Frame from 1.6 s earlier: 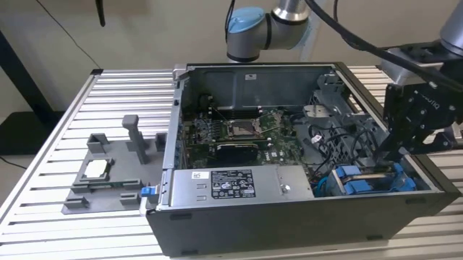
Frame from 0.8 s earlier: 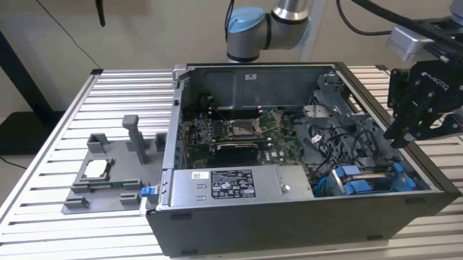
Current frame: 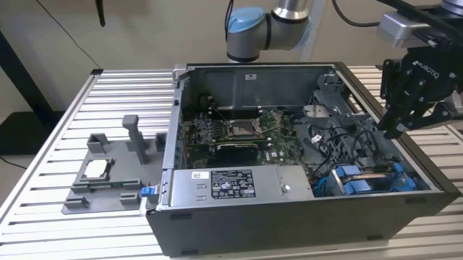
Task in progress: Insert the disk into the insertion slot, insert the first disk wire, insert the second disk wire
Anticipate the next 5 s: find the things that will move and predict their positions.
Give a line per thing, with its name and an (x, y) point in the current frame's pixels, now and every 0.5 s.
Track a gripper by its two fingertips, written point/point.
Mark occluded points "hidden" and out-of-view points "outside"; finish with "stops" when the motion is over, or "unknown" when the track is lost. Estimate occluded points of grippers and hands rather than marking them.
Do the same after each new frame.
gripper: (383, 130)/(389, 137) (375, 126)/(380, 133) (366, 122)/(371, 130) (358, 118)/(363, 125) (354, 119)/(359, 126) (351, 119)/(357, 126) (351, 121)/(356, 128) (350, 123)/(355, 129) (349, 125)/(354, 131) stops

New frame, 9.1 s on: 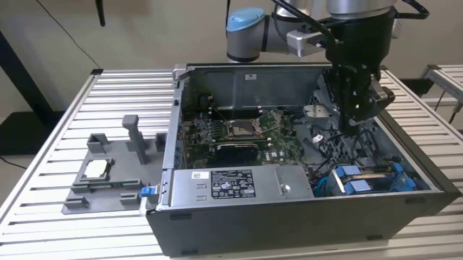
gripper: (346, 131)/(351, 135) (347, 132)/(350, 135) (349, 134)/(351, 136) (355, 140)/(358, 142) (361, 147)/(364, 149) (367, 154)/(370, 156) (364, 151)/(367, 154) (360, 144)/(362, 147) stops

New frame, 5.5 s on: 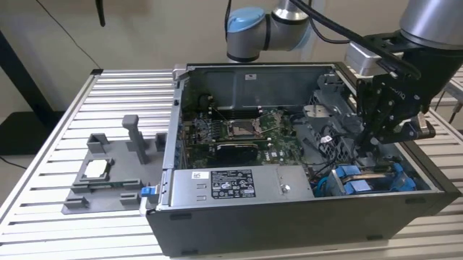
gripper: (363, 146)/(366, 149) (368, 151)/(370, 154) (369, 153)/(372, 156) (370, 154)/(372, 157) (369, 156)/(371, 159) (369, 158)/(371, 161) (368, 159)/(370, 162) stops

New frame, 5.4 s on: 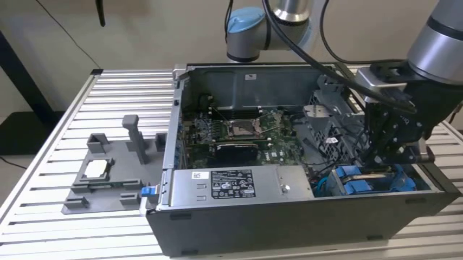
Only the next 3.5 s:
gripper: (368, 163)/(370, 166) (368, 164)/(369, 167) (367, 163)/(371, 170) (368, 160)/(373, 170) (370, 156)/(376, 167) (374, 151)/(380, 161) (379, 143)/(385, 154) (383, 138)/(389, 148)

